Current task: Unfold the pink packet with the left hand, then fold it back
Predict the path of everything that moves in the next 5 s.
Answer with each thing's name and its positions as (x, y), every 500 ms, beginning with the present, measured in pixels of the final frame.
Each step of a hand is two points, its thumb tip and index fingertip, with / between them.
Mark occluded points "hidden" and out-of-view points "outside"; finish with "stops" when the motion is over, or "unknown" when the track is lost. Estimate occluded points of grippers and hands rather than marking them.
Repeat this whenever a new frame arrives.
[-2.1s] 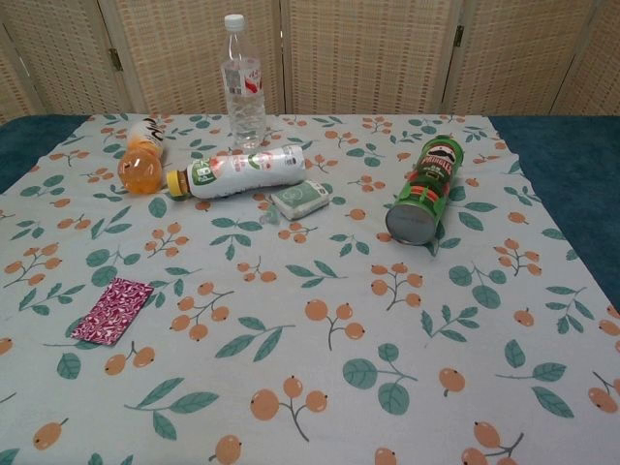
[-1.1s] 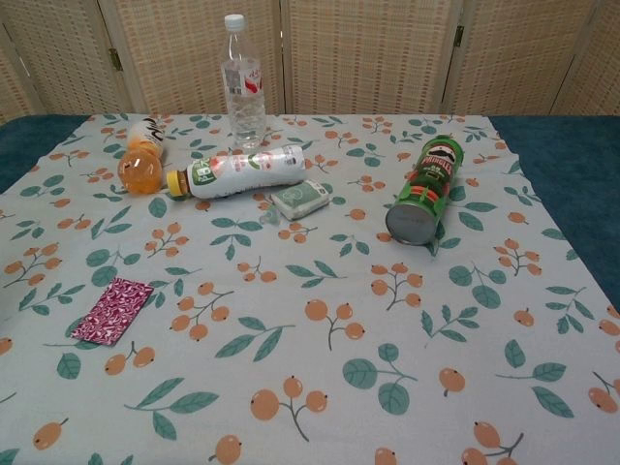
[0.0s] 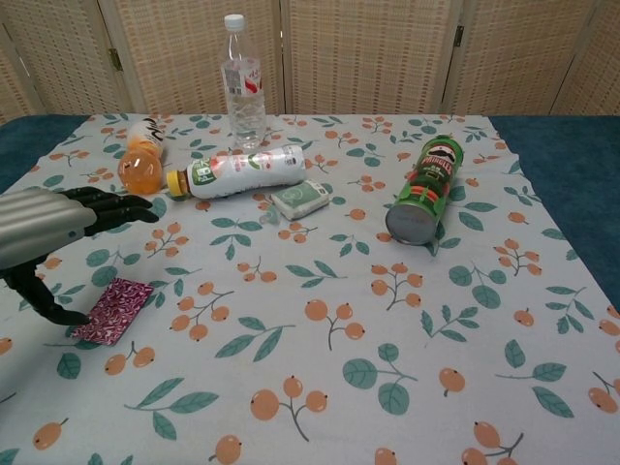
pink patterned card: (112, 311) (112, 311) (119, 300) (126, 289) (126, 289) (125, 287) (137, 275) (146, 264) (154, 253) stops
pink patterned card: (112, 311) (112, 311) (119, 300) (126, 289) (126, 289) (125, 287) (137, 275) (146, 264) (154, 253) stops
left robot hand: (88, 321)/(158, 219) (97, 340)/(163, 241) (106, 327)/(161, 237) (116, 304)/(164, 214) (106, 310)/(159, 215) (109, 326)/(160, 230) (123, 309)/(168, 223) (134, 293)/(173, 207) (139, 279)/(174, 196) (145, 274)/(176, 194) (148, 272)/(174, 201)

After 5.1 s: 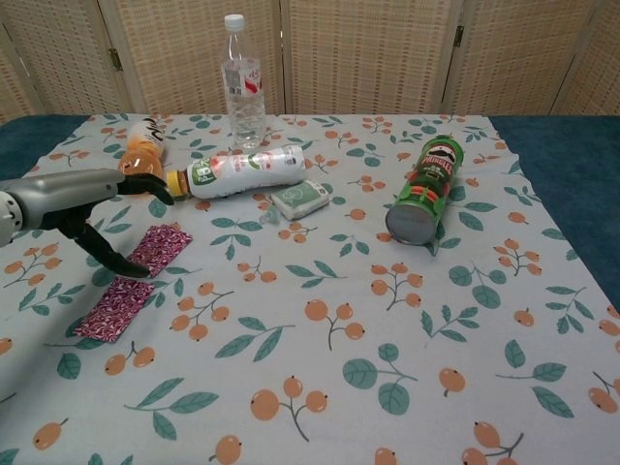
pink patterned card: (156, 251) (156, 251) (156, 251) (149, 250) (122, 246) (100, 244) (94, 242) stops
left robot hand: (149, 272)/(173, 202) (182, 242)/(183, 226) (187, 244)/(182, 238) (178, 250)/(170, 242) (151, 246)/(143, 239) (128, 237)/(123, 232) (119, 267)/(125, 241) (107, 325)/(128, 261) (102, 342)/(131, 271) (98, 350)/(133, 277) (97, 345)/(131, 275)

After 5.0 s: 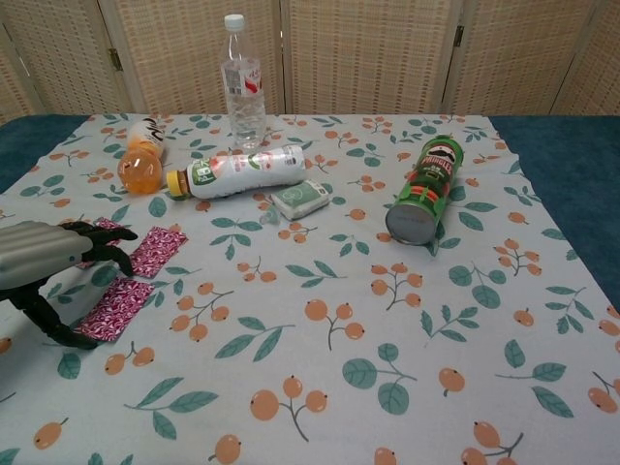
pink patterned card: (114, 309) (114, 311) (98, 303) (84, 267) (90, 240) (96, 238) (94, 240) stops
left robot hand: (97, 345)/(131, 275) (98, 345)/(134, 281) (74, 334)/(119, 270) (61, 296)/(103, 234) (68, 268)/(109, 213) (77, 262)/(119, 211) (75, 264)/(115, 214) (65, 261)/(107, 212) (77, 260)/(122, 202) (101, 266)/(144, 206) (120, 274)/(159, 215)

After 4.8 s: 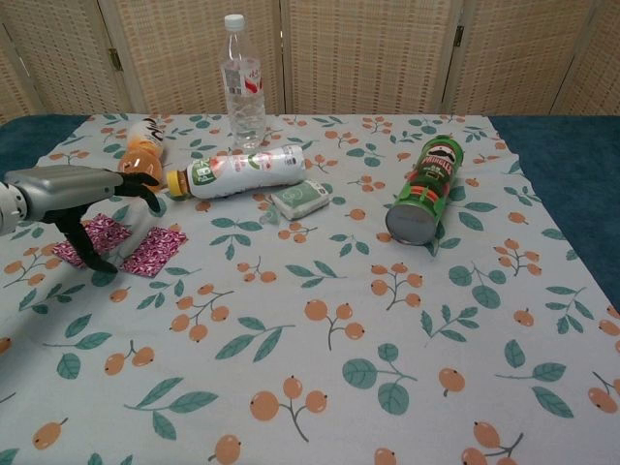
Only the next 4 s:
pink patterned card: (153, 252) (153, 252) (153, 252) (153, 252) (154, 254) (143, 250) (118, 242) (97, 240) (90, 240)
left robot hand: (116, 271)/(158, 211) (125, 278)/(161, 222) (130, 279)/(166, 227) (133, 280)/(169, 230) (134, 281)/(168, 232) (123, 276)/(157, 227) (97, 266)/(136, 218) (73, 264)/(116, 216) (65, 264)/(111, 213)

